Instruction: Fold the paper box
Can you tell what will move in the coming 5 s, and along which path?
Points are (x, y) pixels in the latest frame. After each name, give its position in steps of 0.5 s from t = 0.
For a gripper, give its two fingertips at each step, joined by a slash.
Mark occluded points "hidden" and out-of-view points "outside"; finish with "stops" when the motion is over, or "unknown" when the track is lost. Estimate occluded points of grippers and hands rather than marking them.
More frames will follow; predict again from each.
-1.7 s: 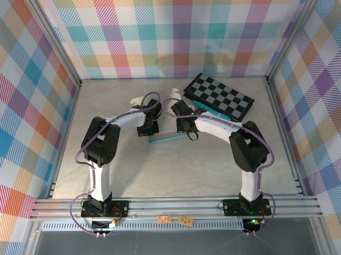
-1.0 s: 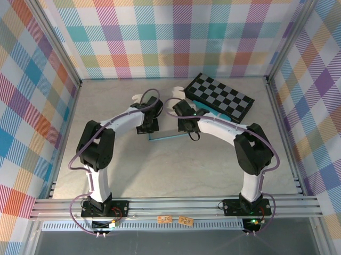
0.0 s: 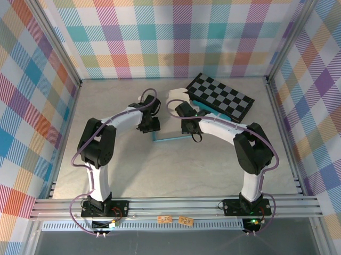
blue paper box: (169, 117) (168, 118) (168, 119) (170, 119) (174, 118) (175, 118) (175, 117) (176, 116) (176, 113) (172, 109) (170, 109)
robot's left gripper: (149, 130)/(156, 129) (152, 131)/(153, 131) (150, 133)/(150, 133) (147, 130)/(160, 130) (137, 119)/(149, 115) (137, 105)/(148, 105) (145, 103)/(155, 104) (151, 102)/(156, 103) (157, 104)/(158, 104) (155, 97)/(155, 97) (153, 103)/(153, 103)
robot's right gripper: (191, 128)/(191, 128) (190, 127)/(191, 127) (189, 129)/(189, 129) (192, 131)/(192, 131) (192, 134)/(196, 134) (198, 120)/(205, 120) (194, 101)/(201, 100) (194, 103)/(197, 102) (197, 103)/(198, 103) (191, 101)/(191, 101) (188, 100)/(188, 100)

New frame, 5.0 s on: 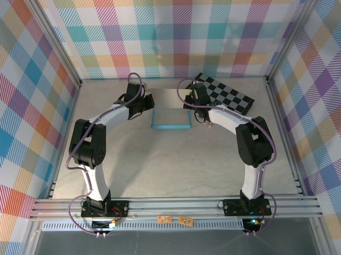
blue paper box: (170, 109) (170, 111) (170, 116) (169, 120) (167, 122) (165, 121) (164, 119) (164, 118) (164, 117) stops
robot's left gripper: (153, 103)/(153, 103) (153, 103)/(153, 103) (153, 110)/(153, 110) (154, 114)/(154, 114) (157, 124)/(157, 124) (148, 123)/(156, 122) (138, 108)/(148, 109) (142, 110)/(149, 111) (141, 107)/(146, 108) (144, 106)/(145, 106) (147, 106)/(147, 106)
robot's right gripper: (188, 100)/(188, 100) (188, 102)/(188, 102) (189, 108)/(189, 108) (189, 110)/(189, 110) (185, 114)/(185, 114) (186, 113)/(186, 113) (184, 111)/(184, 111) stops

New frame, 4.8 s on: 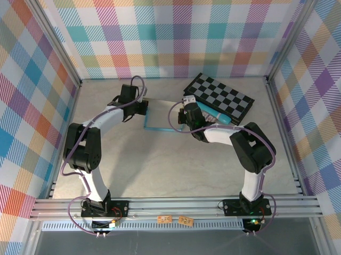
robot's left gripper: (146, 106)/(146, 106) (148, 106)/(148, 106) (148, 107)/(148, 107) (148, 114)/(148, 114) (149, 125)/(149, 125) (147, 126)/(151, 125) (147, 135)/(153, 133) (128, 119)/(137, 111) (137, 116)/(143, 112) (143, 119)/(146, 116) (145, 121)/(147, 119)
robot's right gripper: (182, 110)/(183, 110) (182, 108)/(183, 108) (182, 108)/(182, 108) (183, 115)/(183, 115) (185, 125)/(189, 124) (185, 128)/(193, 129) (187, 125)/(196, 129) (189, 103)/(196, 110) (182, 108)/(186, 113) (182, 112)/(185, 115) (183, 116)/(186, 119)

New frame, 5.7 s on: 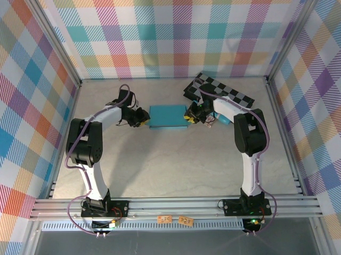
robot's left gripper: (147, 122)/(150, 120) (142, 120)/(149, 114) (144, 116)/(149, 111) (148, 120)/(151, 116) (149, 123)/(152, 120) (151, 123)/(152, 121) (146, 128)/(151, 125) (146, 125)/(152, 121) (150, 126)/(152, 125) stops

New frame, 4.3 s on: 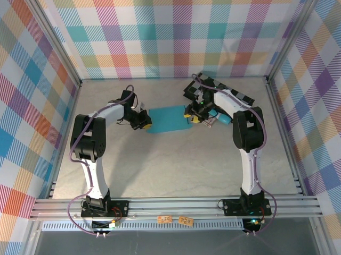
blue paper box: (168, 119) (167, 119) (167, 118) (167, 118) (165, 118) (170, 123) (175, 127) (178, 130) (181, 133) (179, 137) (174, 143)
robot's left gripper: (151, 126)/(152, 125) (151, 126)/(152, 125) (151, 126)/(151, 126) (149, 127)/(149, 126) (147, 127)/(148, 126) (150, 106)/(155, 104) (167, 128)/(171, 139) (169, 130)/(172, 143) (173, 133)/(174, 140) (174, 135)/(175, 140) (165, 146)/(166, 151)
robot's right gripper: (186, 117)/(192, 120) (184, 121)/(190, 125) (185, 121)/(190, 124) (182, 116)/(188, 121) (175, 117)/(179, 121) (179, 114)/(182, 118) (194, 125)/(196, 130) (193, 127)/(195, 132) (194, 130)/(196, 136) (194, 124)/(199, 135) (213, 117)/(219, 123)

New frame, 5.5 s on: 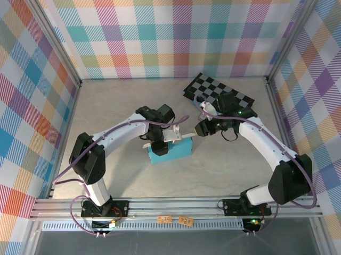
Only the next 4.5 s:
robot's left gripper: (161, 148)/(163, 153) (161, 146)/(162, 151) (161, 146)/(162, 151) (161, 146)/(162, 151) (161, 145)/(163, 150) (161, 145)/(163, 150) (161, 145)/(163, 150) (162, 144)/(164, 148) (162, 143)/(165, 147) (161, 138)/(165, 144)
robot's right gripper: (195, 131)/(201, 128) (192, 132)/(195, 128) (191, 133)/(193, 129) stops

